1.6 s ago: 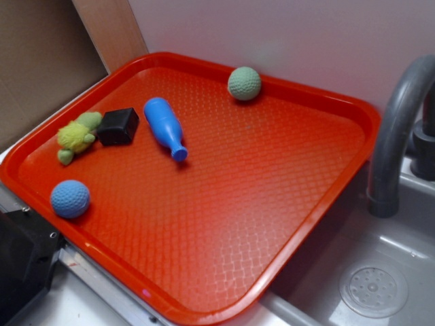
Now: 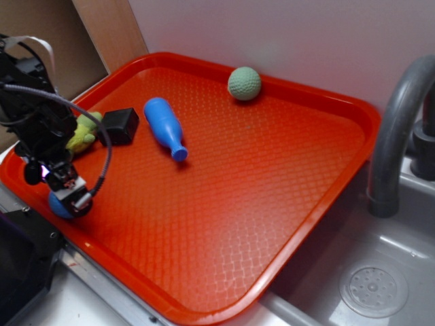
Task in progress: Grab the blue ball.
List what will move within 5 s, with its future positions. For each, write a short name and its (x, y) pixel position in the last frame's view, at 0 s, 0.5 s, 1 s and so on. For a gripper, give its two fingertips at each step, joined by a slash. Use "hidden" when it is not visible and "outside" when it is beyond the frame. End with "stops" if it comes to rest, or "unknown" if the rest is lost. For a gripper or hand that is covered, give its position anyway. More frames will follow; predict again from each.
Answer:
blue dimpled ball: (68, 200) (74, 181) (79, 163) (84, 152) (86, 150) (84, 151) (87, 154) (92, 155) (92, 156) (86, 158) (77, 162)
green plush turtle: (79, 135) (79, 135) (79, 135) (79, 135) (79, 135) (79, 135) (81, 132) (85, 127) (84, 128) (81, 131) (80, 134)
robot's right gripper: (62, 174)/(85, 198) (54, 175)/(68, 189) (44, 107)/(54, 112) (38, 63)/(48, 66) (45, 87)/(62, 103) (53, 116)/(86, 130) (70, 141)/(104, 154) (79, 145)/(111, 158) (84, 155)/(107, 162) (86, 161)/(106, 168) (76, 113)/(94, 125)

